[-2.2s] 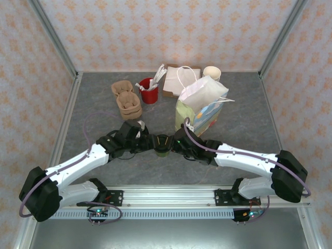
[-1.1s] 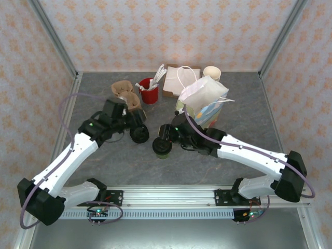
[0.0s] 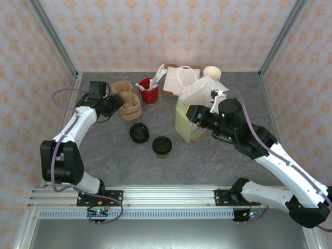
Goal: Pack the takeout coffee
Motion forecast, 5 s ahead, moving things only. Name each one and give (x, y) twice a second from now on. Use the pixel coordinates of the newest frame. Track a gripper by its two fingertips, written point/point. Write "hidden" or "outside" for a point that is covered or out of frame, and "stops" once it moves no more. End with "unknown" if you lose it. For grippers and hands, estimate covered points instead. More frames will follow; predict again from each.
brown pulp cup carrier: (126, 96) (126, 96) (126, 95) (125, 86) (125, 65) (136, 71) (147, 77) (157, 84) (161, 95) (165, 106) (165, 110)
robot's left gripper: (115, 109)/(122, 102) (118, 107)/(122, 103) (120, 105)/(122, 103) (119, 91)/(119, 91) (119, 76)/(119, 76) (133, 92)/(133, 92) (138, 94)/(138, 94) (141, 95)/(141, 95) (127, 82)/(139, 89) (151, 91)/(160, 106) (160, 102)/(165, 115)
robot's right gripper: (187, 109)/(194, 111) (188, 110)/(194, 113) (188, 111)/(194, 113) (188, 111)/(194, 113) (179, 107)/(185, 108) (166, 100)/(171, 100) (164, 98)/(169, 97) (166, 97)/(166, 97) (174, 101)/(174, 101) (178, 117)/(178, 117) (177, 121)/(177, 121)

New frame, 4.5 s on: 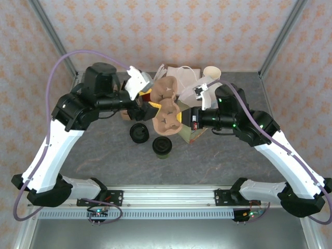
brown pulp cup carrier: (165, 106) (165, 110) (165, 113) (165, 115) (168, 116) (168, 112) (167, 112) (167, 112) (173, 113) (181, 116) (188, 122)
paper gift bag: (200, 108) (200, 108) (200, 108) (200, 108) (200, 108) (200, 108) (200, 108) (199, 108) (198, 117) (196, 127) (195, 133)
robot's left gripper: (151, 91)/(160, 106) (160, 102)/(165, 115) (162, 105)/(166, 117) (164, 108)/(166, 115) (165, 109)/(167, 114) (164, 103)/(167, 109) (162, 103)/(165, 109) (162, 103)/(165, 109) (166, 99)/(170, 106) (175, 105)/(178, 111) (188, 115)/(191, 120)
robot's right gripper: (178, 117)/(178, 117) (177, 121)/(177, 121) (177, 122)/(177, 122) (177, 123)/(177, 123) (183, 120)/(190, 120) (213, 104)/(225, 109) (204, 103)/(219, 111) (206, 102)/(217, 108) (211, 107)/(211, 107) (214, 113)/(214, 113) (210, 122)/(210, 122)

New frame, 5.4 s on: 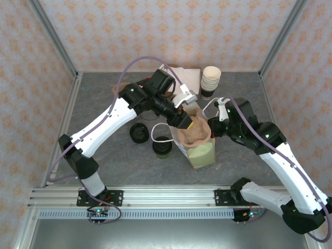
brown pulp cup carrier: (193, 128) (192, 129) (191, 130) (190, 131) (191, 131) (193, 133) (193, 136) (192, 136) (193, 136) stops
robot's left gripper: (190, 120)/(193, 125) (189, 124)/(192, 128) (187, 120)/(190, 124) (188, 124)/(191, 128) (188, 122)/(191, 127) (189, 124)/(192, 128) (191, 127)/(194, 133) stops

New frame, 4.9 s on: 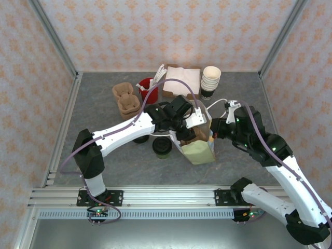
brown pulp cup carrier: (195, 134) (196, 136) (197, 137) (199, 138) (200, 138) (201, 138) (200, 139) (198, 139) stops
paper gift bag: (193, 133) (194, 133) (195, 134) (196, 135) (198, 136) (199, 136) (199, 135) (199, 134) (199, 132) (200, 131) (201, 130)
robot's left gripper: (192, 129)/(194, 135) (193, 131)/(195, 138) (195, 134)/(197, 140) (198, 137)/(200, 143) (201, 139)/(203, 145) (202, 137)/(205, 149) (201, 129)/(205, 147) (198, 121)/(203, 141) (197, 103)/(207, 123) (168, 82)/(186, 98) (137, 98)/(158, 112)
robot's right gripper: (212, 121)/(212, 121) (208, 118)/(208, 118) (207, 118)/(207, 118) (211, 120)/(211, 120) (216, 122)/(216, 122) (217, 122)/(217, 122) (219, 123)/(219, 123) (220, 125)/(220, 125) (218, 124)/(218, 124) (215, 119)/(222, 121) (229, 111)/(246, 116)

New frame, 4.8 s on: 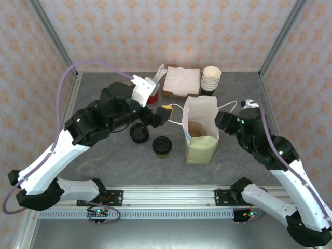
brown pulp cup carrier: (197, 140) (197, 140) (197, 140) (197, 141) (199, 138) (203, 130) (203, 126) (203, 127) (203, 129) (201, 130) (200, 131)
paper gift bag: (201, 130) (201, 130) (201, 130) (200, 131) (203, 130) (207, 127) (207, 126) (206, 127) (205, 127) (204, 128) (203, 129)
robot's left gripper: (150, 92)/(170, 106) (128, 103)/(149, 116) (136, 111)/(156, 120) (125, 117)/(146, 124) (124, 120)/(144, 127) (121, 120)/(142, 126) (127, 119)/(146, 126) (143, 118)/(161, 126) (142, 135)/(163, 141) (167, 112)/(185, 117) (208, 129)/(219, 134)
robot's right gripper: (220, 114)/(234, 119) (224, 98)/(242, 101) (211, 91)/(227, 92) (210, 103)/(223, 106) (216, 112)/(217, 112) (221, 107)/(221, 107) (222, 106)/(222, 106) (223, 107)/(223, 107) (225, 112)/(225, 112) (225, 115)/(225, 115) (224, 115)/(224, 115)

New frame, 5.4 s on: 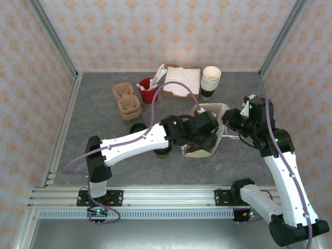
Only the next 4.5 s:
robot's left gripper: (203, 136)/(212, 139) (199, 132)/(207, 135) (197, 135)/(205, 137) (196, 136)/(204, 139) (196, 137)/(205, 139) (193, 139)/(203, 142) (193, 143)/(203, 146) (194, 145)/(204, 148) stops

